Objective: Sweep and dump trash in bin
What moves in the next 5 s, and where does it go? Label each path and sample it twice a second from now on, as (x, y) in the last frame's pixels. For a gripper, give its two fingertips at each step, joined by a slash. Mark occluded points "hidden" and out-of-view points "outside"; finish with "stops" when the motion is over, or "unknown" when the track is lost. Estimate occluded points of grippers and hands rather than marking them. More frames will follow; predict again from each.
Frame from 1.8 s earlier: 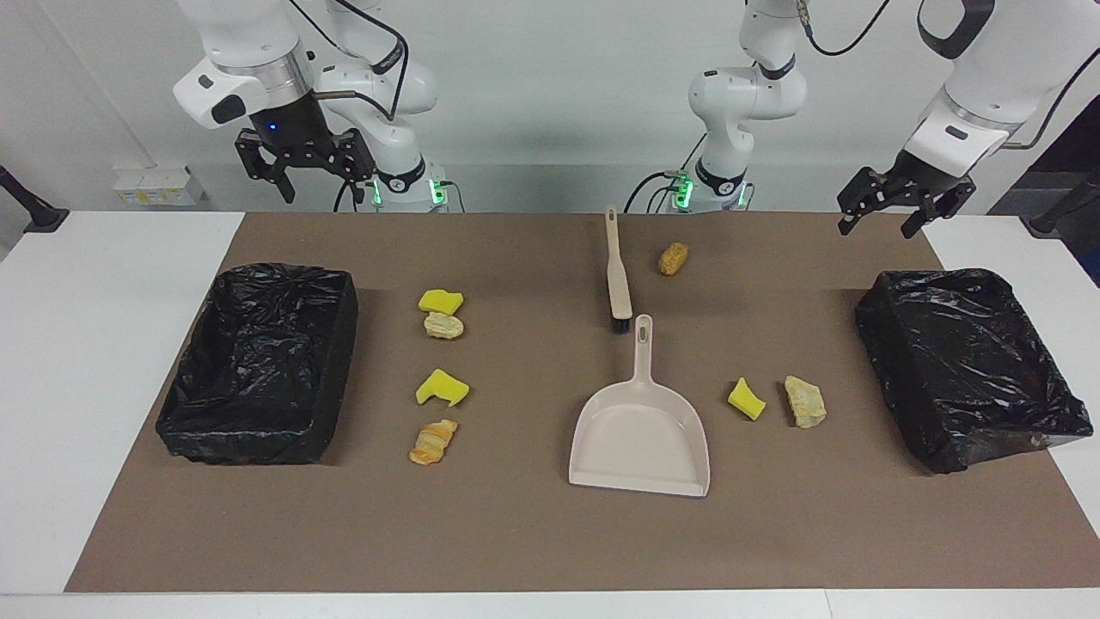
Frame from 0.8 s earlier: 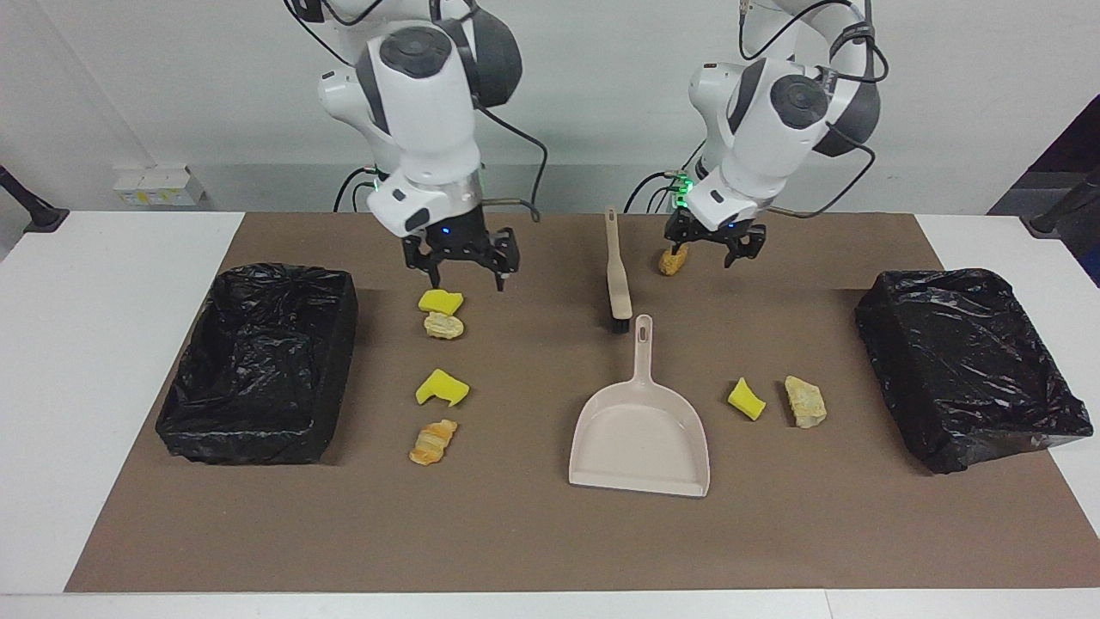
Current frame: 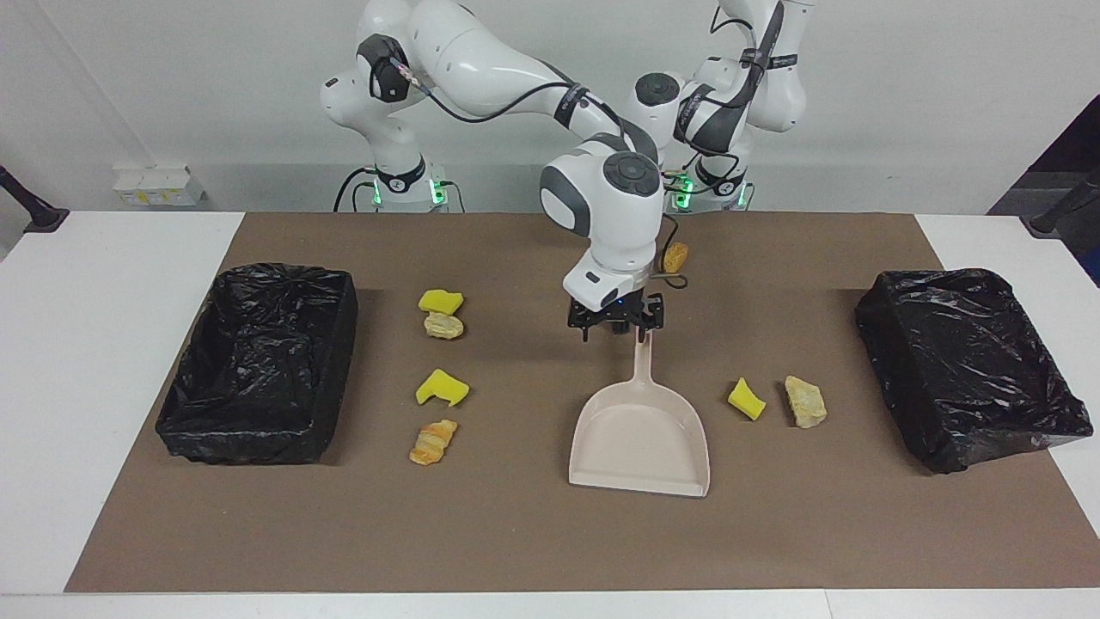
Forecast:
beige dustpan: (639, 430) (644, 430) (651, 431) (663, 438) (638, 427) (607, 399) (609, 376) (634, 389) (663, 397) (659, 393) (634, 362)
beige hand brush with black bristles: hidden hidden (609, 275) (614, 270) hidden (752, 281) (819, 338) (806, 379) (734, 379) (698, 359) (718, 330)
yellow sponge wedge: (746, 399) (746, 399) (746, 399) (746, 399) (746, 399) (746, 399) (746, 399) (735, 396) (704, 388) (649, 365) (620, 330)
pale bread chunk: (804, 401) (804, 401) (804, 401) (804, 401) (804, 401) (804, 401) (806, 403) (781, 407) (713, 408) (662, 389) (631, 351)
robot's left gripper: (598, 231)/(638, 240) (596, 238)/(630, 246) (607, 244)/(618, 247) (613, 235)/(624, 238) (659, 204)/(671, 205) (737, 238)/(750, 238) (813, 295)/(826, 295) (808, 339)/(821, 340) (725, 331)/(739, 333) (674, 309)/(686, 310) (690, 294)/(701, 290)
robot's right gripper: (587, 338)/(638, 339) (615, 343)/(659, 341) (630, 348)/(647, 347) (635, 350)/(652, 348) (580, 351)/(595, 344) (523, 344)/(531, 330) (514, 345)/(518, 331) (565, 379)/(568, 364) (582, 381)/(584, 366) (581, 382)/(582, 366) (541, 362)/(541, 346)

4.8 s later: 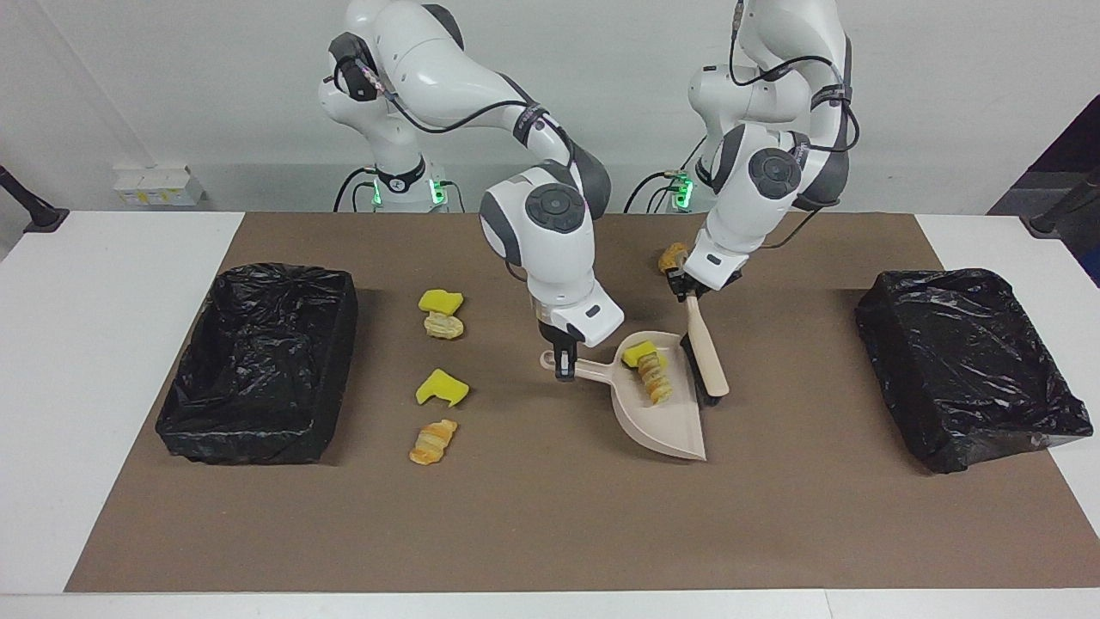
beige dustpan: (655, 389) (610, 330) (613, 280) (614, 270) (614, 273) (611, 282) (603, 294) (598, 310) (517, 319) (349, 301) (261, 303)
beige hand brush with black bristles: (703, 349) (736, 307) (713, 253) (692, 239) (671, 249) (661, 269) (699, 273) (719, 285) (672, 276) (631, 267) (628, 266)
yellow sponge wedge: (639, 354) (598, 301) (599, 255) (600, 246) (598, 249) (600, 257) (593, 267) (589, 283) (509, 293) (354, 277) (268, 277)
pale bread chunk: (653, 377) (605, 321) (610, 270) (612, 261) (610, 264) (609, 274) (600, 285) (591, 303) (500, 320) (328, 304) (240, 301)
brown bread roll: (672, 258) (672, 258) (672, 258) (672, 253) (659, 266) (640, 289) (632, 301) (631, 317) (553, 323) (378, 297) (291, 298)
robot's left gripper: (681, 300)/(693, 298) (693, 272)/(702, 265) (669, 224)/(677, 216) (647, 206)/(656, 199) (637, 221)/(646, 215) (623, 239)/(633, 235) (669, 231)/(679, 227) (697, 243)/(709, 241) (655, 233)/(667, 233) (614, 230)/(625, 229) (612, 233)/(628, 232)
robot's right gripper: (567, 380)/(567, 364) (524, 320)/(523, 306) (539, 268)/(536, 256) (546, 266)/(543, 254) (545, 271)/(542, 259) (540, 279)/(538, 267) (527, 288)/(526, 276) (516, 308)/(516, 295) (418, 322)/(421, 308) (235, 302)/(243, 289) (128, 283)/(139, 270)

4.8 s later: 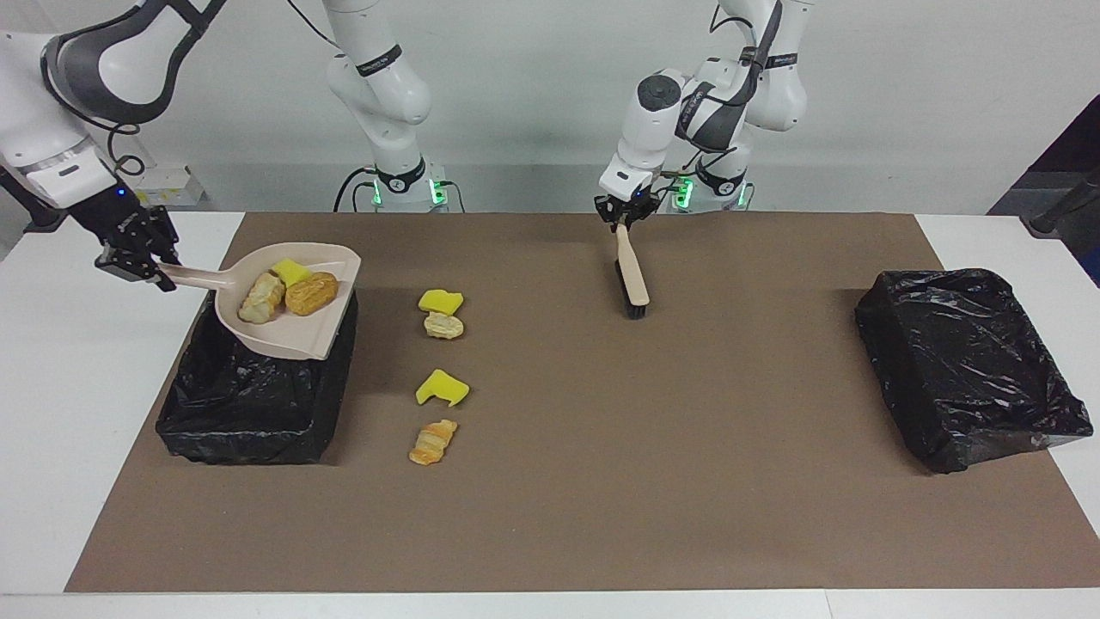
beige dustpan: (282, 297) (235, 309) (226, 308) (217, 306) (320, 339) (433, 375) (588, 430) (636, 430) (649, 431) stops
yellow sponge wedge: (291, 273) (242, 282) (267, 298) (293, 315) stops
pale bread chunk: (261, 297) (214, 304) (251, 325) (291, 346) stops
brown bread roll: (311, 292) (268, 304) (290, 325) (314, 347) stops
robot's left gripper: (612, 231)/(623, 230) (619, 242)/(651, 238) (674, 271)/(716, 266) (744, 294)/(791, 290) (798, 251)/(852, 250) (808, 239)/(863, 238) (808, 239)/(863, 238) (806, 239)/(861, 239) (801, 235)/(858, 237) (810, 235)/(870, 245) (803, 274)/(862, 285)
robot's right gripper: (172, 290)/(182, 276) (119, 286)/(129, 272) (115, 287)/(126, 273) (100, 250)/(113, 235) (208, 258)/(225, 247) (383, 279)/(404, 274) (556, 329)/(575, 325) (617, 339)/(634, 337) (631, 348)/(648, 348) (628, 348)/(656, 349) (564, 337)/(618, 345)

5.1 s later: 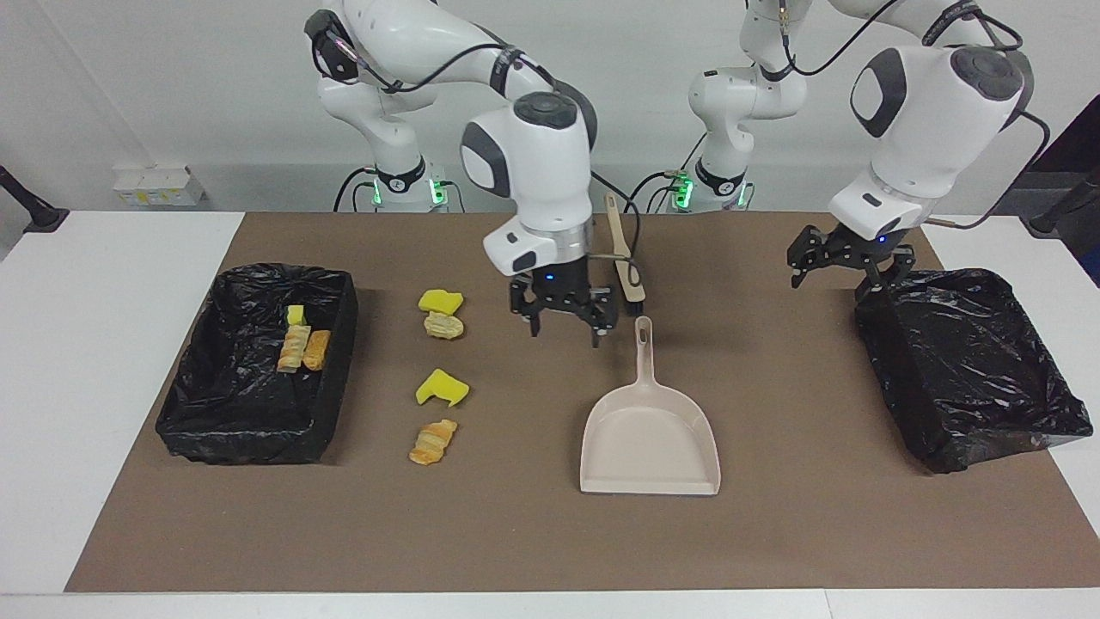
beige dustpan: (650, 432) (650, 432) (650, 432) (650, 432) (639, 436) (660, 450) (714, 455) (749, 432) (754, 403) (745, 393) (716, 384)
beige hand brush with black bristles: (626, 261) (626, 261) (626, 261) (626, 261) (626, 261) (626, 261) (626, 261) (626, 261) (624, 263) (591, 273) (487, 285)
robot's left gripper: (799, 283)/(858, 294) (717, 340)/(770, 352) (635, 346)/(685, 353) (618, 351)/(664, 358) (630, 358)/(647, 360) (667, 367)/(685, 372) (757, 382)/(774, 392) (823, 377)/(837, 390) (821, 358)/(831, 373) (821, 357)/(830, 373) (802, 357)/(809, 373)
robot's right gripper: (540, 334)/(595, 343) (366, 277)/(424, 291) (319, 209)/(380, 220) (342, 212)/(403, 219) (464, 223)/(519, 222) (571, 216)/(617, 212) (602, 231)/(641, 228) (604, 230)/(637, 227) (616, 231)/(627, 230) (591, 238)/(602, 238) (492, 242)/(504, 245)

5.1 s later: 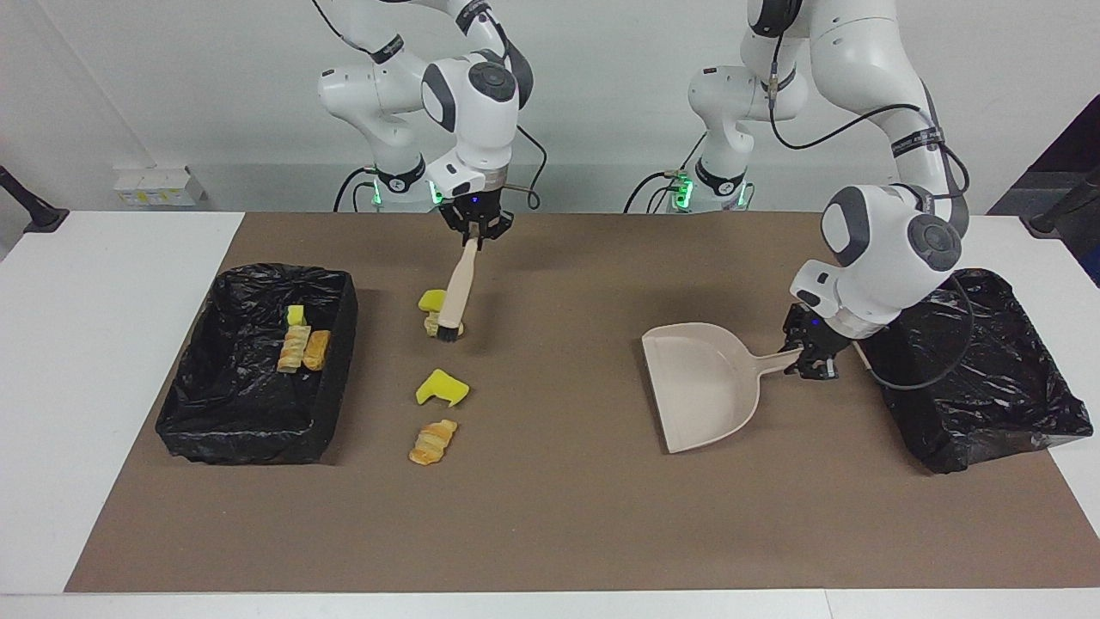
beige dustpan: (706, 382) (663, 362) (654, 357) (643, 360) (634, 362) (634, 367) (640, 374) (649, 381) (656, 395) (645, 393) (639, 390)
beige hand brush with black bristles: (457, 287) (392, 282) (412, 287) (474, 301) (545, 315) (592, 320) (565, 337) (465, 388) (394, 415) (479, 399) (569, 355)
yellow sponge piece: (440, 301) (440, 301) (451, 300) (496, 305) (569, 318) (613, 324) (605, 348) (616, 354) (620, 368) stops
pale ridged bread piece: (443, 325) (443, 325) (456, 325) (501, 332) (577, 348) (639, 356) (644, 362) (652, 369) (659, 380) (649, 376) (645, 376)
notched yellow and green sponge: (442, 387) (442, 387) (442, 387) (442, 387) (442, 387) (442, 387) (442, 387) (442, 387) (444, 385) (482, 364) (511, 352)
orange striped croissant: (433, 440) (433, 440) (433, 440) (433, 440) (433, 440) (433, 440) (433, 440) (433, 440) (437, 439) (505, 415) (593, 378)
robot's left gripper: (784, 356)/(790, 372) (738, 343)/(741, 358) (733, 337)/(737, 352) (713, 332)/(719, 346) (705, 333)/(711, 346) (703, 338)/(709, 351) (712, 347)/(718, 360) (721, 353)/(728, 366) (727, 360)/(735, 373) (712, 350)/(721, 363) (705, 347)/(714, 360)
robot's right gripper: (466, 245)/(478, 248) (400, 238)/(412, 241) (417, 238)/(429, 239) (466, 262)/(478, 261) (538, 282)/(550, 281) (599, 268)/(611, 267) (568, 284)/(581, 283) (460, 336)/(473, 336) (386, 362)/(400, 361) (469, 351)/(482, 348) (553, 310)/(566, 307)

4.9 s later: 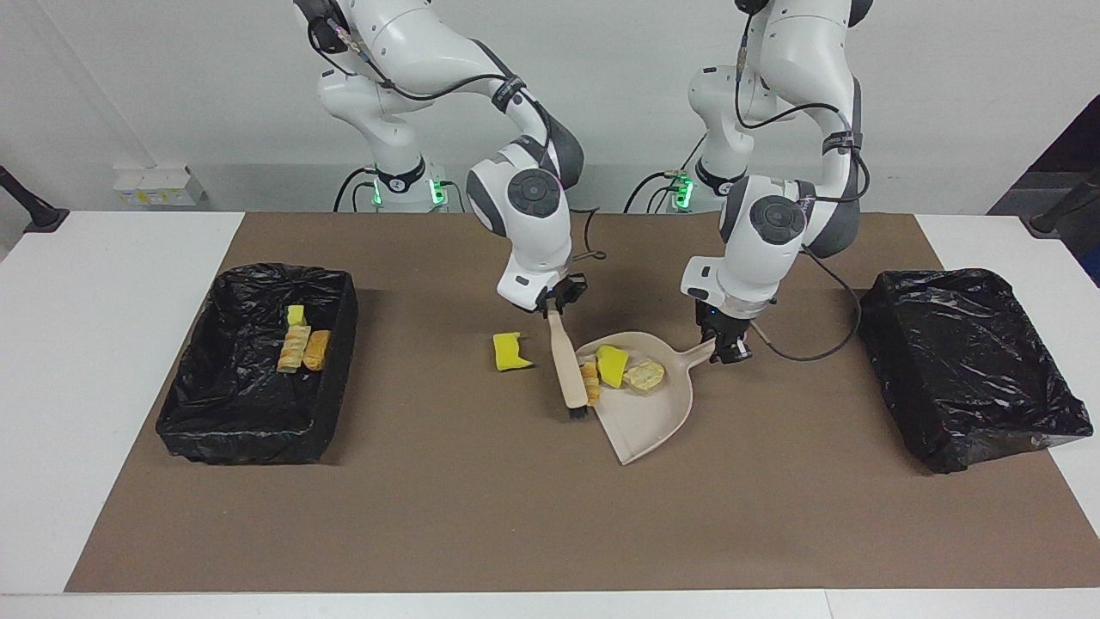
beige dustpan: (639, 390) (634, 387) (631, 380) (613, 365) (599, 355) (614, 365) (637, 366) (661, 362) (746, 352) (849, 333) (928, 309)
beige hand brush with black bristles: (566, 359) (589, 334) (504, 334) (467, 338) (543, 337) (575, 332) (574, 316) (568, 293) (583, 263) (599, 259) (608, 263)
yellow sponge piece: (612, 365) (632, 363) (630, 357) (613, 343) (612, 336) (633, 348) (653, 353) (678, 351) (763, 339) (865, 320) (944, 297)
pale ridged bread piece: (644, 375) (650, 380) (648, 374) (630, 359) (621, 355) (641, 371) (660, 379) (684, 380) (774, 371) (881, 350) (961, 323)
notched yellow and green sponge: (511, 352) (511, 352) (511, 352) (511, 352) (566, 354) (597, 354) (607, 351) (622, 346) (702, 332) (802, 315) (878, 292)
orange striped croissant: (589, 380) (613, 365) (603, 359) (582, 348) (589, 341) (611, 350) (626, 352) (649, 349) (733, 337) (833, 319) (909, 297)
robot's left gripper: (706, 348)/(715, 361) (704, 349)/(713, 362) (717, 352)/(725, 366) (683, 333)/(690, 346) (665, 319)/(672, 332) (683, 331)/(689, 344) (708, 348)/(714, 362) (725, 351)/(731, 365) (817, 337)/(825, 353) (920, 310)/(931, 325) (1026, 281)/(1038, 295)
robot's right gripper: (545, 316)/(557, 313) (571, 290)/(583, 287) (495, 274)/(507, 274) (457, 292)/(469, 292) (539, 300)/(550, 298) (563, 294)/(575, 292) (562, 279)/(575, 276) (558, 254)/(571, 253) (571, 222)/(583, 221) (594, 218)/(605, 218) (599, 226)/(609, 226)

